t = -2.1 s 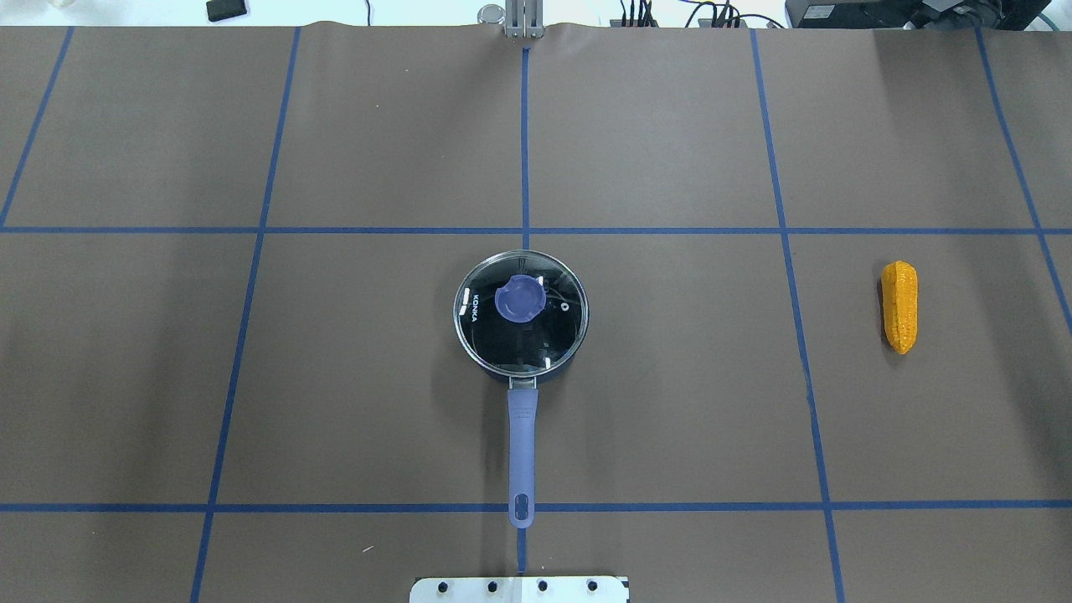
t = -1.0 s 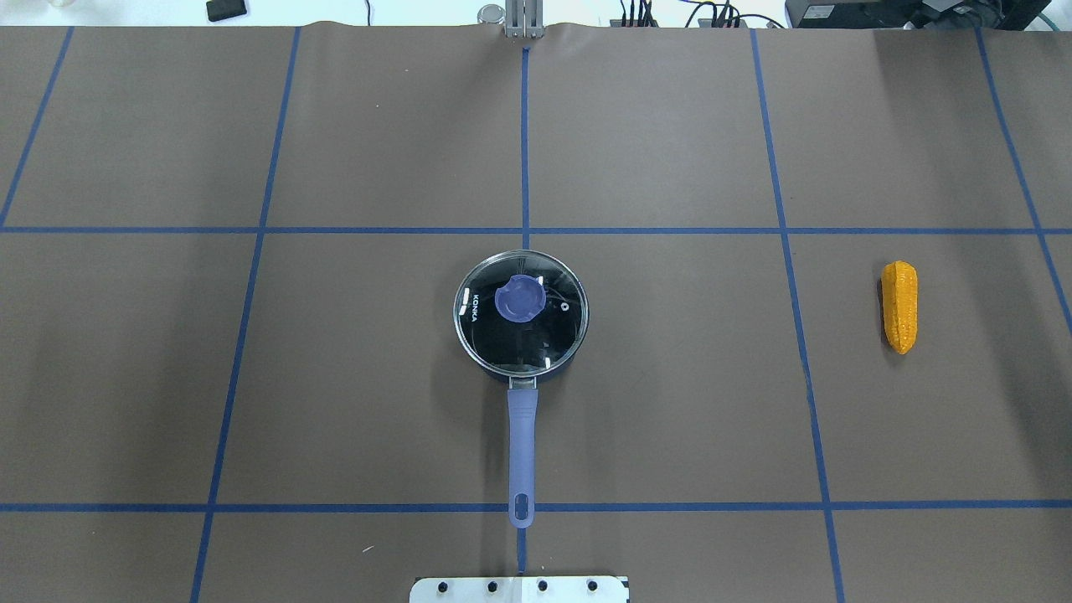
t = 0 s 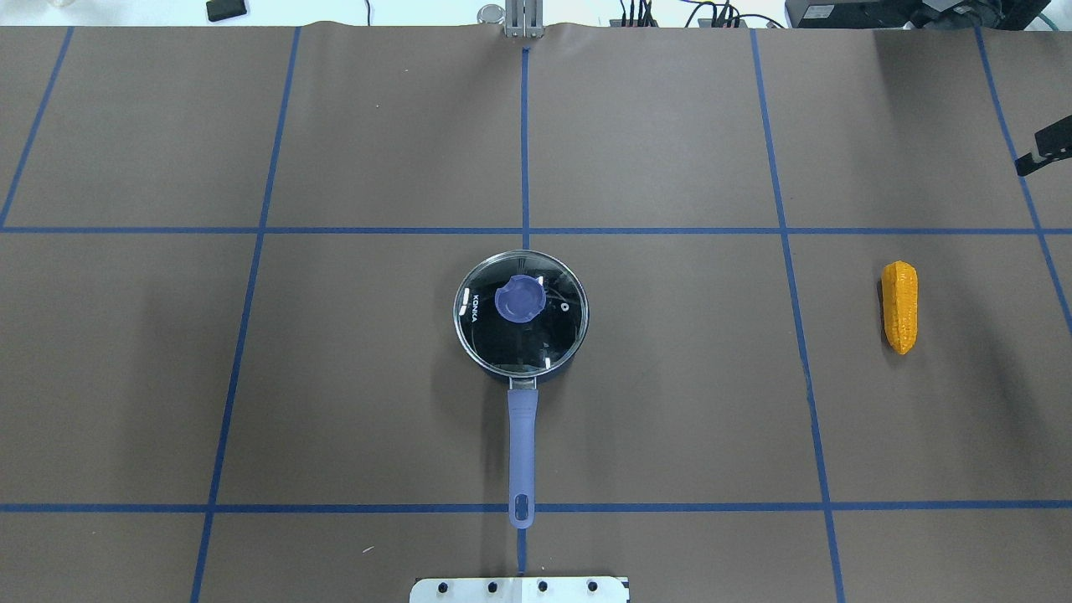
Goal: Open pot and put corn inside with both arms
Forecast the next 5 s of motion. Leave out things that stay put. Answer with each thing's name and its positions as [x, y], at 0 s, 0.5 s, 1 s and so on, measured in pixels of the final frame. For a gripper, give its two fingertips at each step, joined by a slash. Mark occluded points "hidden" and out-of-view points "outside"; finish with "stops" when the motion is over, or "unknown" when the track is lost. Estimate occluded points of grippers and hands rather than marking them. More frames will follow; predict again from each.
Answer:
yellow corn cob: [900, 307] [900, 307] [900, 307] [900, 307] [900, 307] [900, 307] [897, 307] [892, 307] [883, 296] [873, 279] [871, 268]
robot's left gripper: outside outside/[25, 88] [115, 146]/[181, 124] [247, 197]/[320, 174] [335, 254]/[408, 229] [376, 284]/[449, 261] [384, 290]/[457, 266] [385, 291]/[459, 267] [402, 289]/[475, 266] [448, 283]/[520, 260] [478, 273]/[548, 252]
robot's right gripper: [1020, 170]/outside [949, 191]/[1009, 200] [928, 233]/[987, 242] [892, 261]/[950, 270] [886, 283]/[944, 289] [889, 298]/[945, 303] [881, 297]/[932, 302] [877, 295]/[909, 298] [869, 294]/[891, 296] [857, 271]/[879, 274] [856, 255]/[878, 259]

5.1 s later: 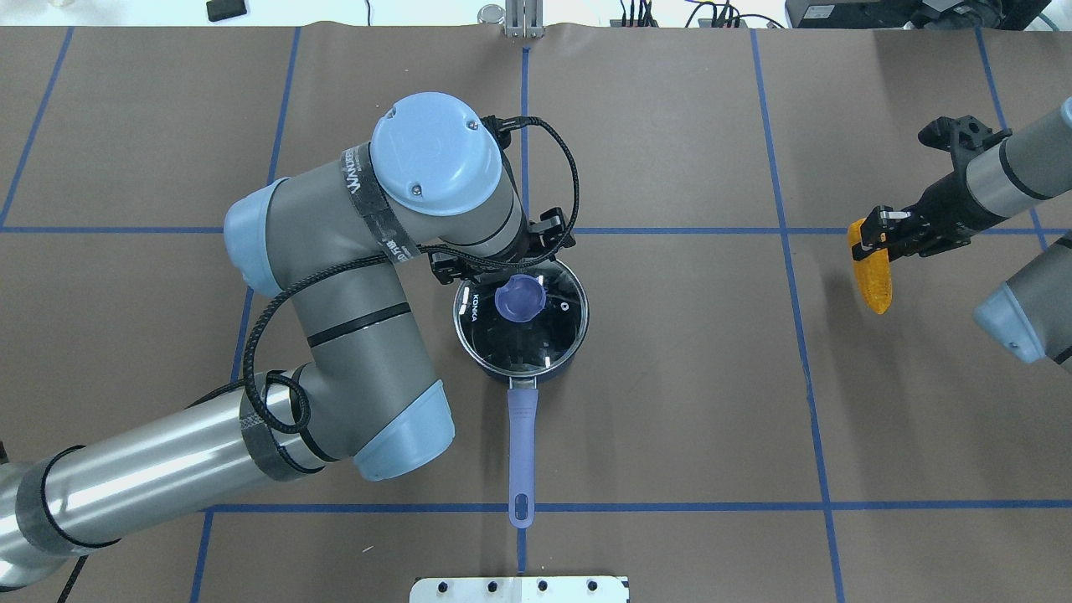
glass lid with blue knob: [521, 312] [521, 312] [521, 312] [521, 312] [520, 312] [516, 313] [513, 315] [431, 309] [332, 295] [237, 288] [169, 301]
yellow corn cob: [871, 266] [873, 262] [876, 260] [876, 259] [877, 256] [872, 245] [868, 233] [801, 196] [676, 231] [581, 273] [525, 291]
robot's left gripper: [478, 273]/[548, 253] [473, 277]/[542, 260] [485, 292]/[553, 278] [486, 296]/[553, 283] [491, 297]/[548, 286] [497, 296]/[544, 287] [488, 295]/[538, 289] [405, 287]/[456, 288] [308, 273]/[355, 279] [209, 265]/[252, 275] [137, 276]/[178, 289]
robot's right gripper: [856, 255]/[878, 258] [858, 251]/[880, 255] [862, 249]/[883, 253] [862, 248]/[884, 252] [863, 247]/[885, 252] [863, 247]/[885, 252] [854, 223]/[876, 229] [786, 175]/[810, 185] [667, 208]/[692, 220] [572, 246]/[597, 259] [518, 261]/[544, 274]

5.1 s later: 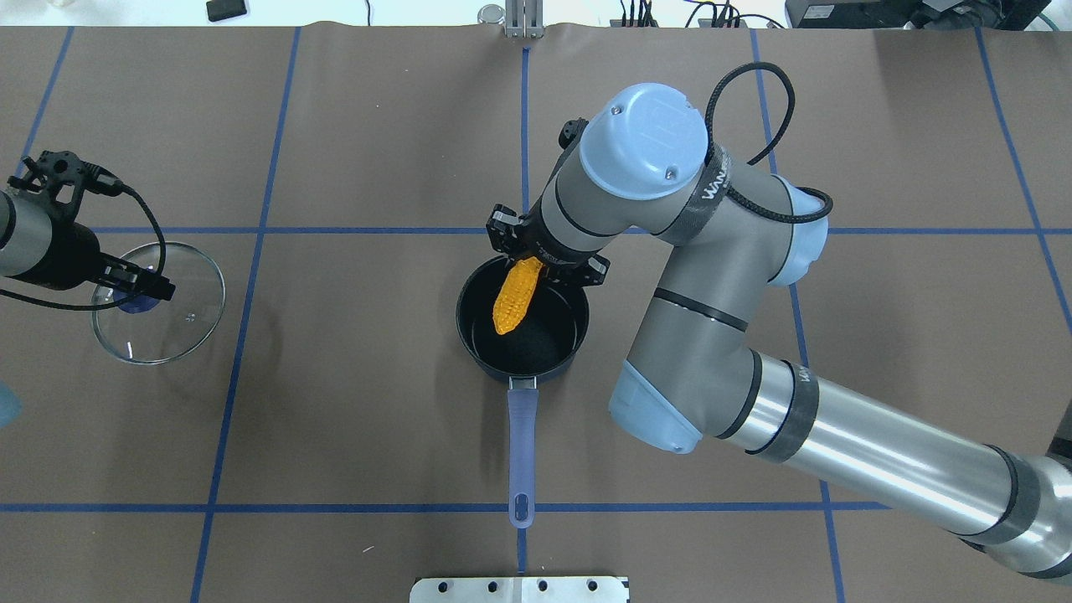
yellow corn cob: [518, 293] [514, 298] [510, 304] [513, 306] [517, 317] [523, 330] [517, 321] [512, 316] stops
robot's left gripper: [131, 278]/[171, 291] [114, 288]/[152, 302] [113, 291]/[151, 304] [117, 290]/[155, 303] [116, 283]/[162, 301] [111, 274]/[161, 291] [96, 260]/[145, 275] [24, 226]/[72, 243] outside outside outside
robot's right gripper: [514, 264]/[540, 277] [505, 276]/[531, 287] [507, 277]/[532, 289] [508, 278]/[534, 289] [515, 284]/[541, 295] [516, 301]/[542, 311] [514, 274]/[575, 299] [630, 203]/[694, 218] [760, 166]/[824, 172] [909, 157]/[972, 160] [1023, 178]/outside

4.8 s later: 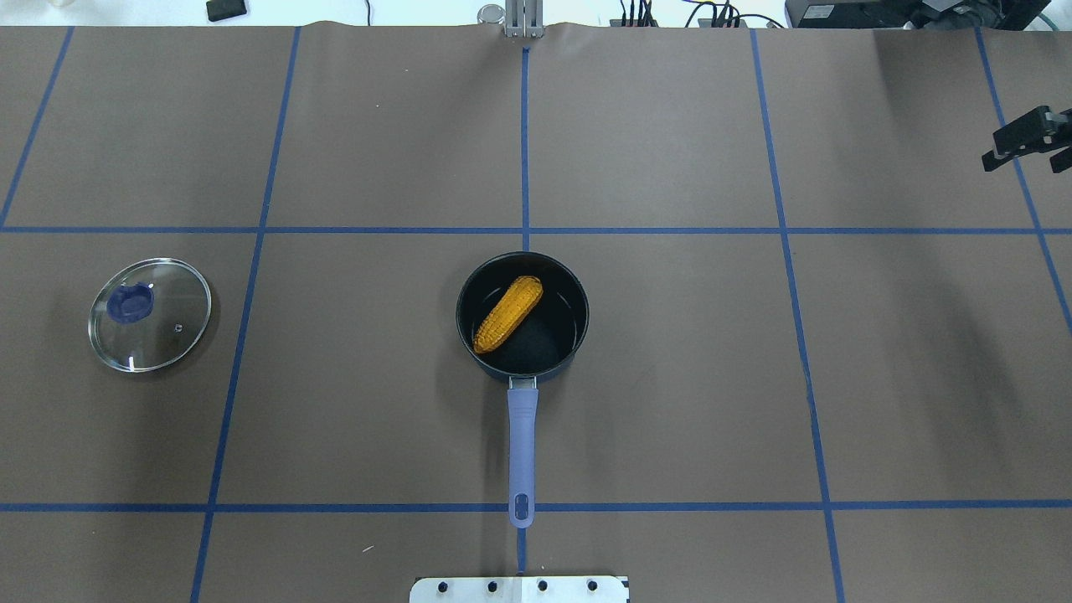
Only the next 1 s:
robot's right gripper: [987, 165]/[1050, 166] [1049, 188]/outside [1062, 188]/outside

